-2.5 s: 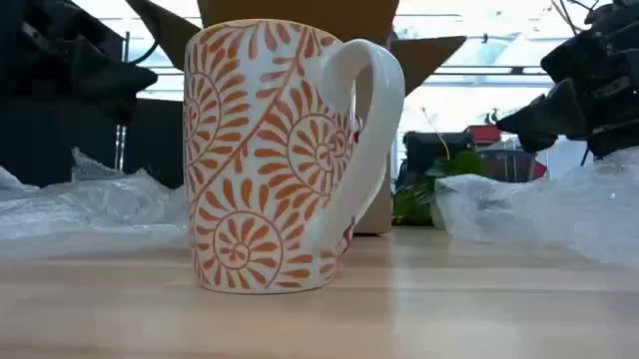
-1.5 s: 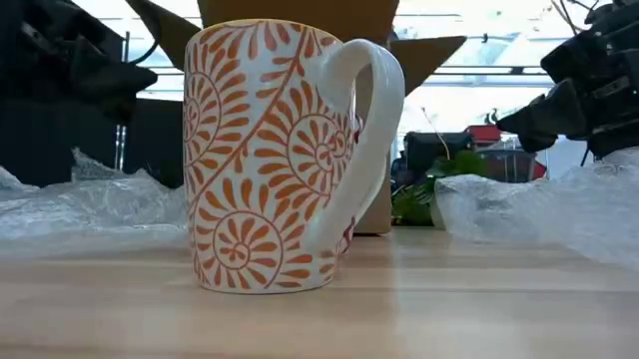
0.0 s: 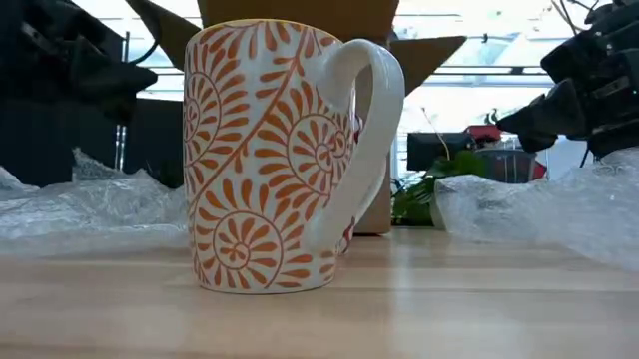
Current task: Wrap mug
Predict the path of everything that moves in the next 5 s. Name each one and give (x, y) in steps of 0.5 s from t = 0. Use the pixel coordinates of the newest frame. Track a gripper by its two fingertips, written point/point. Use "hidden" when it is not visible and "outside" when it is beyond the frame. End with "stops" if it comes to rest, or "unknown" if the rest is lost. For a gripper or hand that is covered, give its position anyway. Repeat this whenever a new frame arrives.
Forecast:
left gripper: (157, 77)/(153, 80) (158, 76)/(154, 79) (159, 75)/(155, 78) (157, 29)/(152, 32) outside outside outside outside (73, 96)/(62, 88) (70, 175)/(98, 160) (78, 189)/(93, 181)

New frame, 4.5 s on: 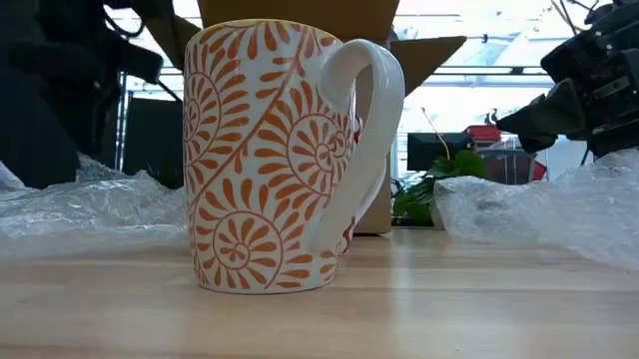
open cardboard box: (297, 113) (302, 114) (303, 114) (312, 115) (312, 115) (312, 115) (312, 115) (312, 115) (310, 114) (300, 113) (286, 111)
bubble wrap sheet: (90, 212) (90, 215) (90, 206) (88, 160) (80, 142) (70, 138) (53, 182) (37, 232) (30, 235) stops
left gripper: (70, 175)/(98, 160) (78, 189)/(93, 181) (83, 169)/(92, 166) (92, 63)/(100, 60) (62, 12)/(72, 8) outside outside outside outside outside (163, 29)/(158, 31)
right gripper: (496, 124)/(500, 127) (496, 124)/(500, 127) (496, 124)/(500, 127) (496, 124)/(500, 127) (496, 124)/(500, 127) (492, 101)/(496, 105) (487, 56)/(491, 60) (466, 43)/(471, 47) (413, 81)/(418, 85) (369, 103)/(374, 106) (347, 108)/(352, 111)

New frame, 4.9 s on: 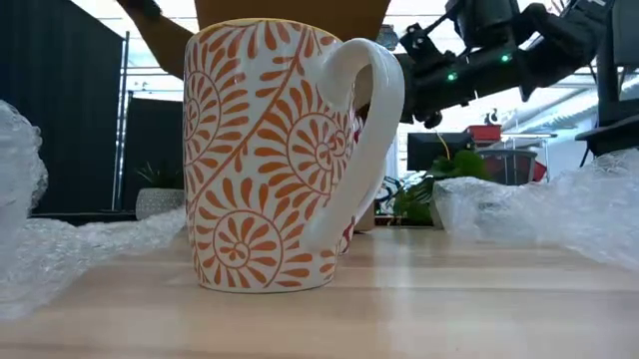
open cardboard box: (286, 111) (286, 111) (277, 110) stops
bubble wrap sheet: (30, 236) (30, 236) (30, 236) (34, 239) (40, 243) (45, 246) stops
left gripper: (159, 15)/(152, 18) (180, 87)/(183, 84) (184, 105)/(190, 100) (179, 104)/(185, 99) (172, 100)/(177, 96) (163, 90)/(169, 86) (84, 47)/(90, 43) outside outside outside outside
right gripper: (347, 108)/(352, 111) (347, 108)/(352, 111) (341, 112)/(346, 115) (344, 105)/(350, 108) (355, 89)/(362, 93) (367, 57)/(377, 62) (407, 0)/(431, 2) (375, 13)/(385, 19) outside outside (245, 3)/(285, 30)

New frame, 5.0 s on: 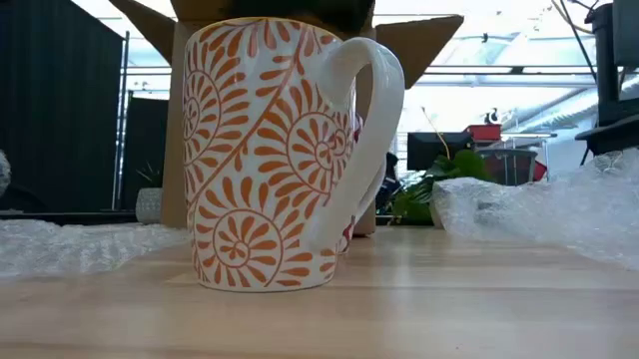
orange floral mug: (283, 155) (302, 153) (299, 147) (296, 142) (297, 138) (292, 135) (285, 117) (125, 5) (79, 4) (34, 2) (30, 20)
bubble wrap sheet: (45, 247) (45, 247) (45, 247) (45, 247) (45, 247) (45, 247) (45, 247) (55, 255) (59, 256) (64, 257) (67, 259)
right gripper: (245, 3)/(285, 30) (246, 142)/(275, 145) (252, 141)/(275, 142) (258, 141)/(276, 140) (259, 136)/(277, 136) (255, 130)/(273, 130) (247, 108)/(266, 110) outside outside outside outside

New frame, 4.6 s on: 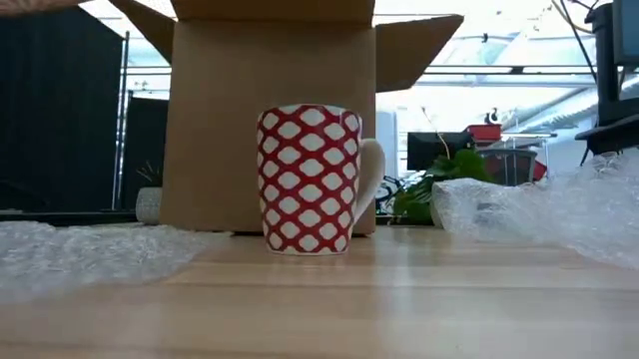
orange floral mug: (25, 2) (31, 24) (37, 46) (28, 101) (23, 142) (33, 134) (41, 146) (48, 157) (63, 120) (71, 131) (72, 152)
bubble wrap sheet: (65, 257) (67, 259) (69, 261) (68, 262) (57, 264) (46, 265) (49, 266) (51, 268) (57, 268) (65, 265) (69, 262)
right gripper: outside outside (2, 12)/(25, 22) (0, 57)/(12, 66) (0, 97)/(5, 105) (0, 92)/(14, 101) (0, 112)/(19, 116) (0, 131)/(24, 132) (8, 85)/(38, 93) (17, 99)/(48, 105) (15, 121)/(44, 126)

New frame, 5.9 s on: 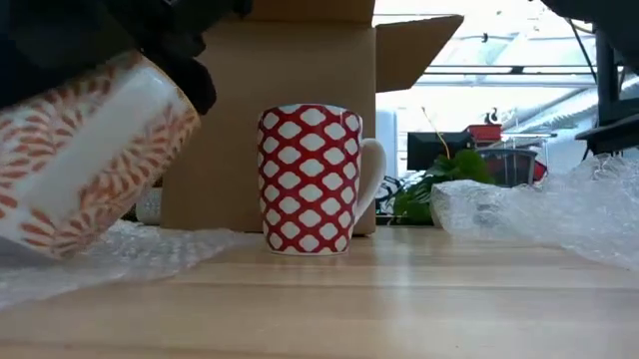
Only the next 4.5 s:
orange floral mug: (72, 155) (66, 140) (57, 127) (43, 133) (33, 132) (27, 132) (21, 139) (18, 139) (11, 145) (5, 148)
right gripper: (0, 108)/(25, 120) (0, 80)/(20, 96) (0, 59)/(22, 81) (3, 75)/(24, 90) (5, 84)/(26, 93) (2, 77)/(33, 84) (8, 20)/(51, 33) outside outside (18, 296)/(108, 262)

